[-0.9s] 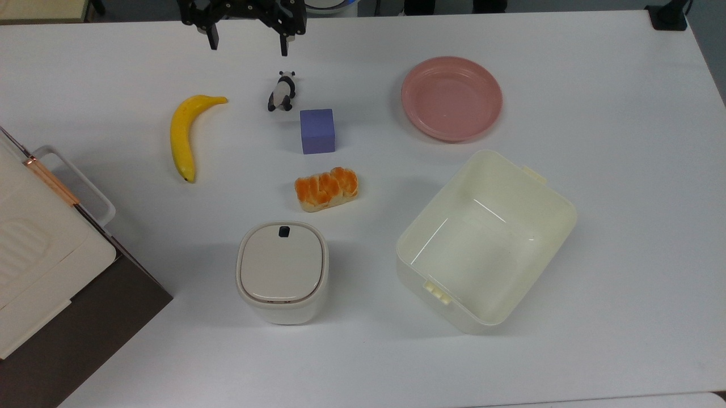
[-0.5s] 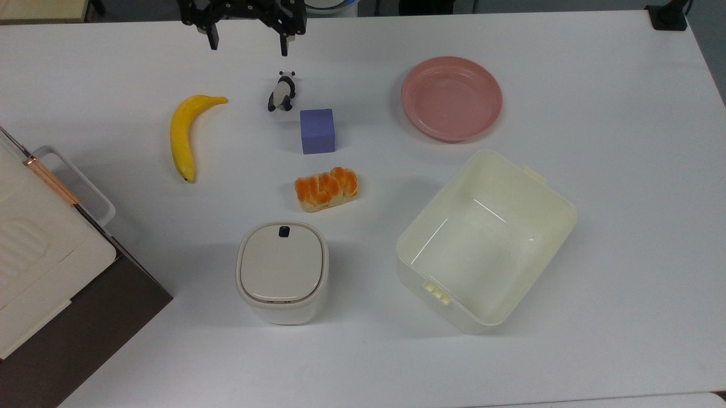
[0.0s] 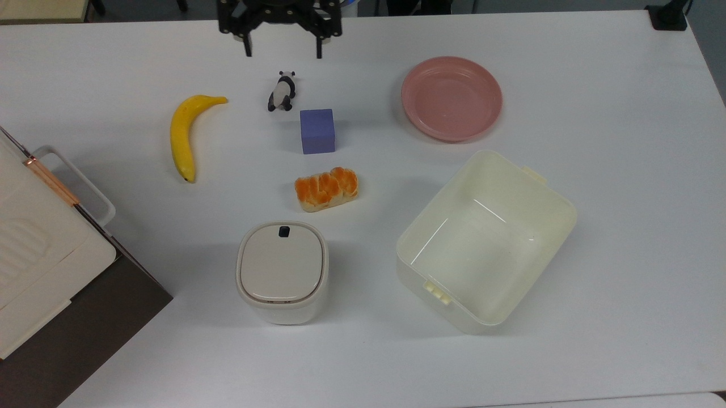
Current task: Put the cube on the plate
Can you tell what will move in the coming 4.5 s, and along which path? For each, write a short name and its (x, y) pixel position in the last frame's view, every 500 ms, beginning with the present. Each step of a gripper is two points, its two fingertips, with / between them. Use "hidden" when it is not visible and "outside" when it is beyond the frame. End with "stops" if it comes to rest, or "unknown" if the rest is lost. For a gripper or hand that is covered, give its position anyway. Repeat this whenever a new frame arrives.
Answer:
purple cube: (318, 131) (318, 131) (318, 131) (318, 131) (318, 132) (356, 125) (430, 100) (455, 89) stops
robot gripper: (250, 57)/(319, 58) (293, 61)/(358, 58) (297, 92)/(353, 88) (295, 117)/(344, 114) (296, 127)/(336, 125) (339, 120)/(372, 114) (415, 95)/(444, 84) (444, 79)/(480, 67) (423, 86)/(471, 77) (399, 96)/(453, 91)

